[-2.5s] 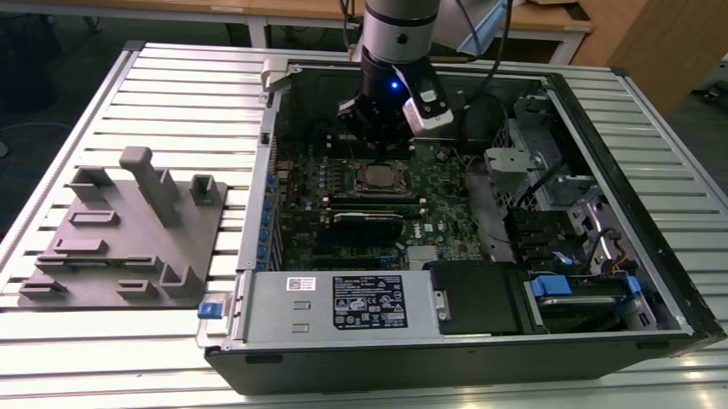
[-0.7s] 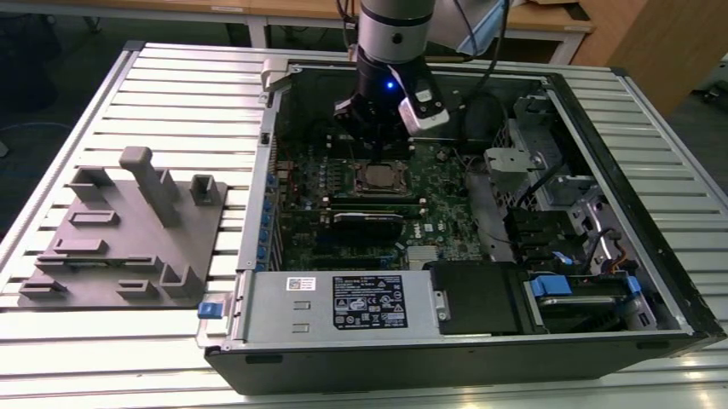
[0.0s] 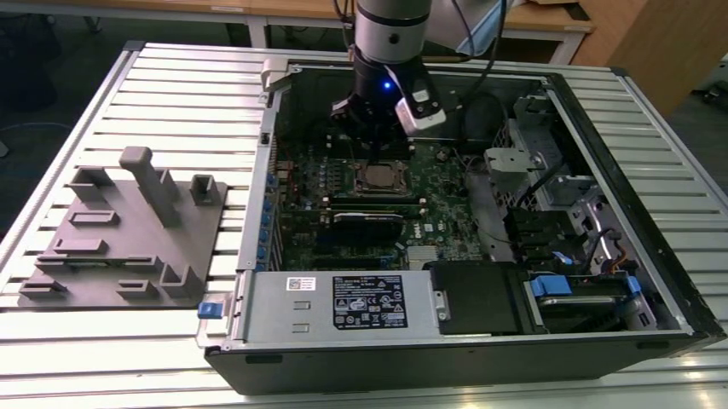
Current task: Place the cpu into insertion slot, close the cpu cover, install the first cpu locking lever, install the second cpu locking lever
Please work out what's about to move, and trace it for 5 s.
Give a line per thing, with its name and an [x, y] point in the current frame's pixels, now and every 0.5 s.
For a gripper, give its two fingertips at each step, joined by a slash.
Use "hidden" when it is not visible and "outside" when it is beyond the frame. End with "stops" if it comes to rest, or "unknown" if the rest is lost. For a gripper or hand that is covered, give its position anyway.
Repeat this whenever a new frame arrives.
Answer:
gripper: [372, 168]/[372, 168] [372, 168]/[372, 168] [372, 168]/[372, 168] [367, 168]/[367, 168] [358, 168]/[358, 168] [357, 168]/[357, 168] [356, 168]/[356, 168] [355, 168]/[355, 168] [355, 166]/[355, 166] [351, 166]/[350, 166] [346, 165]/[346, 165]

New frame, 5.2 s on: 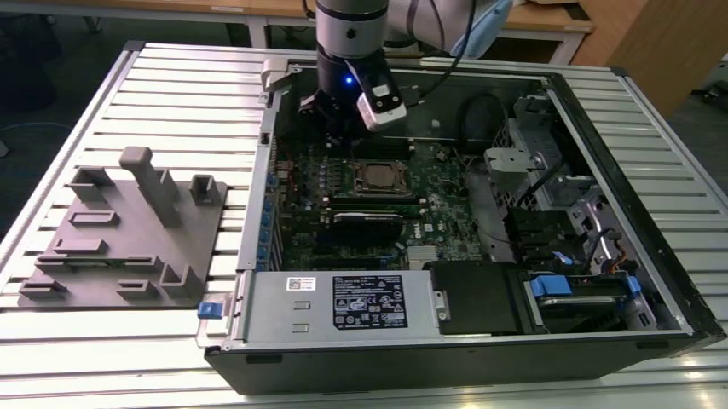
gripper: [345, 164]/[344, 164] [342, 163]/[342, 163] [340, 160]/[340, 160] [339, 156]/[339, 156] [339, 153]/[339, 153] [338, 151]/[338, 151] [338, 150]/[338, 150] [338, 148]/[338, 147] [339, 147]/[339, 147] [342, 147]/[342, 147] [346, 147]/[346, 147]

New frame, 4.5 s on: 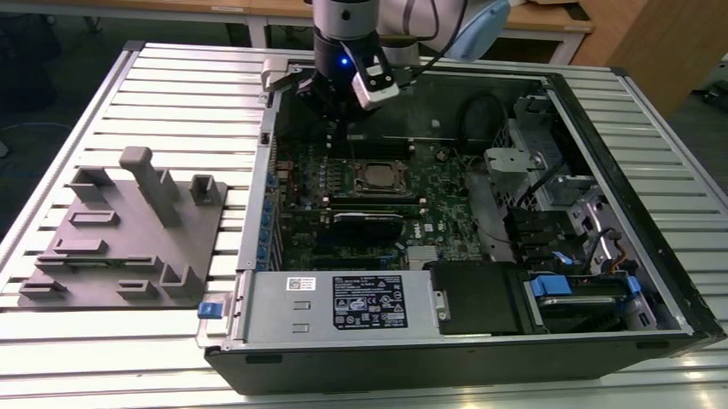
metal cpu locking lever: [350, 147] [351, 146] [352, 145] [353, 145] [354, 144] [355, 143] [363, 146] [374, 151] stops
gripper: [342, 147]/[342, 147] [346, 147]/[346, 147] [347, 147]/[347, 147] [347, 147]/[347, 147] [348, 146]/[347, 146] [350, 146]/[350, 146] [359, 146]/[358, 146] [363, 146]/[362, 146] stops

